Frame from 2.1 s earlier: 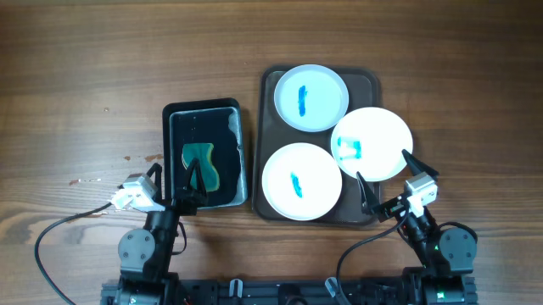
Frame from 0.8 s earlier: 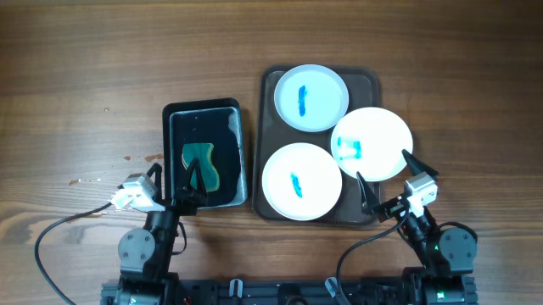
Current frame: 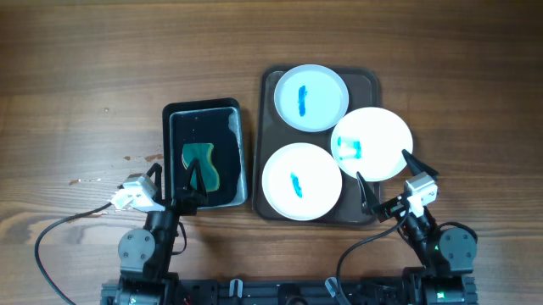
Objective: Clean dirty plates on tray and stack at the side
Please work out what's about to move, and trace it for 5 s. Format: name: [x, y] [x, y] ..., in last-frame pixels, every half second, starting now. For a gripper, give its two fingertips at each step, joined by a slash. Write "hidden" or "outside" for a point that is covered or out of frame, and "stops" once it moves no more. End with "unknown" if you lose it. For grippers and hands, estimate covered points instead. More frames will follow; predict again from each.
green and yellow sponge: [201, 168] [201, 168] [201, 168] [201, 168] [202, 172] [203, 178] [201, 172] [201, 173] [203, 177] [220, 159] [239, 144]
robot's left gripper: [159, 164]/[194, 159] [159, 164]/[194, 159] [163, 157]/[199, 158] [163, 138]/[203, 124] [185, 172]/[212, 157] [207, 178]/[207, 178] [186, 155]/[203, 147] [178, 150]/[212, 138] [202, 172]/[204, 172] [203, 155]/[204, 155] [238, 139]/[238, 139]
robot's right gripper: [358, 172]/[401, 152] [359, 172]/[401, 151] [360, 173]/[402, 147] [372, 106]/[416, 91] [333, 159]/[363, 159] [333, 161]/[364, 164] [332, 156]/[365, 160] [334, 156]/[364, 160] [340, 182]/[363, 185] [336, 190]/[348, 191] [338, 178]/[338, 178]

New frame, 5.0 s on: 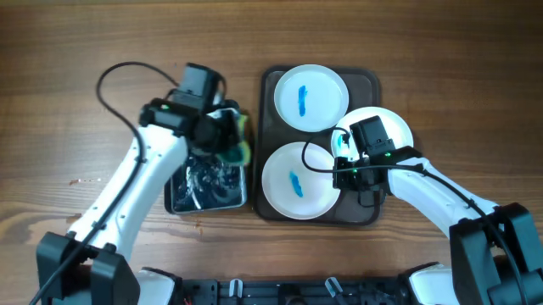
green and yellow sponge: [235, 142] [292, 171] [308, 178] [314, 179] [292, 184] [299, 179] [305, 172] [275, 168] [232, 174] [205, 175] [203, 170]
white plate: [301, 180] [302, 180] [303, 178] [304, 174] [304, 174] [304, 173] [304, 173] [305, 173] [306, 168] [287, 155] [238, 130]
robot's left gripper: [232, 140]/[232, 140] [304, 173]/[304, 173] [273, 178]/[273, 178] [317, 175]/[318, 175] [290, 185]/[291, 185] [315, 162]/[315, 162] [302, 175]/[302, 175] [274, 162]/[274, 162] [198, 163]/[198, 162] [179, 149]/[217, 129] [112, 166]/[144, 130]
robot's right gripper: [338, 178]/[338, 178] [338, 178]/[338, 178] [338, 178]/[338, 178] [340, 177]/[340, 177] [340, 177]/[340, 177] [342, 176]/[342, 176] [341, 178]/[341, 178] [341, 178]/[341, 178] [341, 175]/[341, 175] [341, 137]/[341, 137] [272, 115]/[272, 115]

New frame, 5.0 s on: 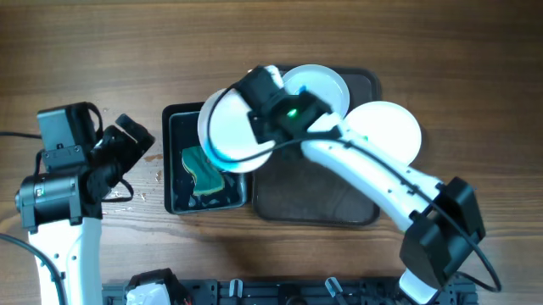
white plate: [238, 130] [224, 112] [218, 121] [216, 121] [208, 110] [339, 97] [470, 85] [467, 135] [427, 142] stops
robot's right gripper: [272, 115]/[272, 115] [253, 105]/[253, 105] [240, 114]/[241, 114] [238, 113]/[238, 113] [232, 101]/[233, 101] [268, 93]/[268, 93] [521, 90]/[521, 90] [490, 167]/[490, 167] [445, 162]/[460, 172] [409, 124]/[430, 133] [417, 146]/[418, 146]

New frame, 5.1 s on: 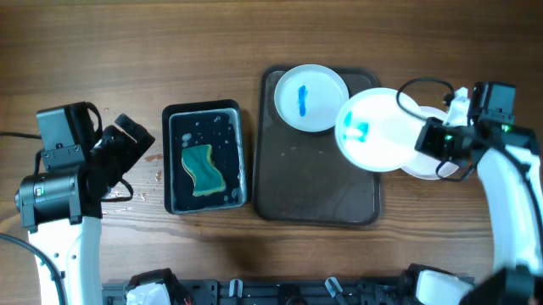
green and yellow sponge: [203, 170] [203, 170] [203, 170] [204, 170] [205, 170] [206, 167] [212, 153] [218, 139] [241, 137] [290, 154] [314, 158]
white plate: [380, 130] [349, 150] [318, 170] [312, 174] [312, 174] [312, 174] [312, 174] [312, 174] [312, 171] [312, 164] [315, 158]
white plate with blue streak: [311, 97] [311, 97] [311, 97] [311, 97] [311, 97] [311, 97] [311, 97] [311, 97] [312, 95] [314, 90] [315, 84]
robot's left gripper: [111, 166]/[143, 131] [111, 166]/[143, 130] [130, 163]/[159, 133] [203, 189]/[215, 183] [192, 166]/[216, 154] [194, 156]/[202, 153] [205, 165]/[209, 163] [200, 143]/[200, 143] [236, 119]/[236, 119] [300, 149]/[300, 149] [282, 157]/[282, 157]
robot's right gripper: [417, 141]/[418, 141] [345, 176]/[347, 176] [359, 132]/[376, 132] [359, 138]/[378, 140] [359, 140]/[378, 142] [360, 141]/[377, 143] [359, 157]/[374, 159] [351, 159]/[363, 161] [343, 163]/[343, 163] [348, 164]/[348, 164] [349, 165]/[349, 165]

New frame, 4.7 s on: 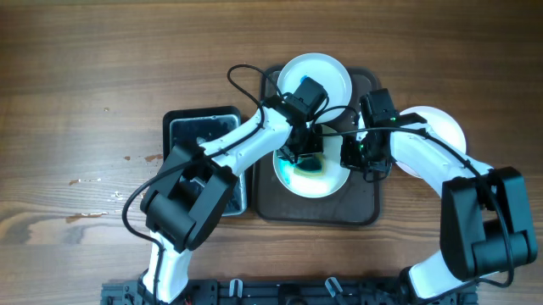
green and yellow sponge: [310, 160] [316, 156] [323, 158] [319, 166] [321, 155] [327, 152] [313, 167] [281, 152] [230, 166] [204, 175] [204, 172]
white plate: [312, 161] [318, 157] [322, 155] [320, 160] [321, 156] [322, 156] [318, 164] [318, 164] [318, 160] [324, 152] [246, 149]
robot's left gripper: [312, 154]/[312, 154] [284, 153]/[284, 153] [334, 157]/[334, 157] [324, 166]/[324, 166] [292, 150]/[292, 150] [339, 152]/[339, 152] [313, 172]/[313, 171] [286, 154]/[286, 154] [205, 147]/[205, 147] [184, 161]/[213, 148] [113, 164]/[150, 129]
robot's right gripper: [348, 164]/[349, 165] [349, 166]/[349, 166] [358, 165]/[358, 165] [357, 166]/[357, 166] [355, 167]/[355, 167] [358, 166]/[358, 166] [355, 168]/[356, 168] [355, 168]/[355, 168] [353, 160]/[353, 160] [362, 148]/[363, 148] [284, 132]/[284, 132]

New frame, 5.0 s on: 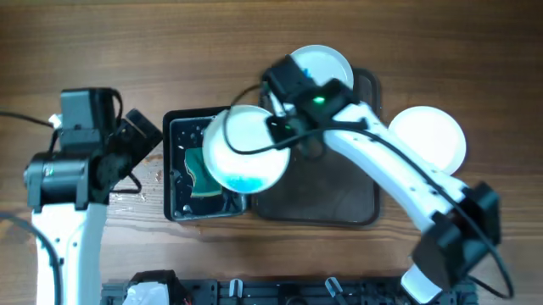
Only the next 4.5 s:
white plate: [246, 149] [232, 127] [229, 126] [227, 124] [226, 123] [237, 136] [359, 74] [421, 120] [427, 142] [427, 143]
robot's right gripper: [284, 132]/[284, 132] [262, 111]/[263, 111] [247, 116]/[247, 116] [245, 117]/[246, 117] [242, 115]/[242, 115] [249, 119]/[250, 119] [373, 64]/[374, 64] [463, 155]/[463, 155] [433, 100]/[448, 108] [339, 76]/[362, 75]

